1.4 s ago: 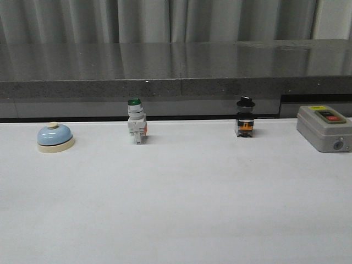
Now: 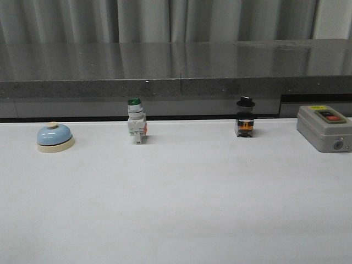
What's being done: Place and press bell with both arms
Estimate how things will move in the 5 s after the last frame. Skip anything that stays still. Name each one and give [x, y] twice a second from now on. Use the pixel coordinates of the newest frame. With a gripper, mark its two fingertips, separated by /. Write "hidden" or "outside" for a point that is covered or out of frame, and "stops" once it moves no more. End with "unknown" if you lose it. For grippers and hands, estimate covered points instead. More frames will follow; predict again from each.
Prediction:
blue bell with cream base: [55, 137] [55, 137] [55, 137] [55, 137] [55, 137] [55, 137] [55, 137] [55, 137] [50, 137] [35, 93] [53, 64]
robot's left gripper: outside outside outside [0, 83]/[46, 77] [42, 111]/[80, 109] [35, 137]/[72, 134] [34, 137]/[71, 135] [35, 135]/[71, 134] [40, 147]/[65, 146] [33, 117]/[58, 116] outside/[26, 48]

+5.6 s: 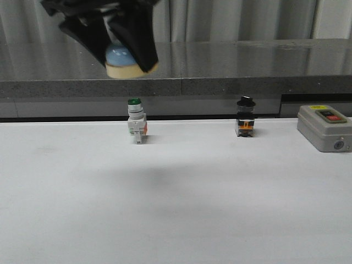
blue bell with cream base: [131, 58] [151, 98] [171, 138] [186, 170] stops
robot's left gripper: [115, 66]/[144, 67] [171, 146]/[197, 153] [173, 173]/[198, 182] [167, 168]/[206, 182] [143, 90]/[185, 93] outside/[13, 34] outside stops

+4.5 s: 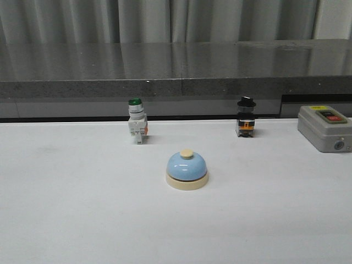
robot's right gripper: outside outside outside outside outside outside outside outside [236, 88]/[236, 88] [213, 114]/[213, 114] [214, 135]/[214, 135]

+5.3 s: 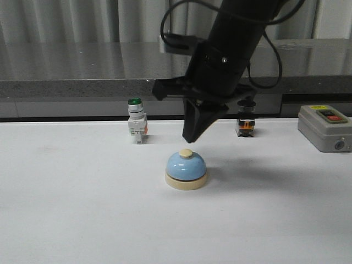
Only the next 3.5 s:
robot's right gripper: [211, 117]/[211, 117] [267, 7]/[267, 7] outside outside stops

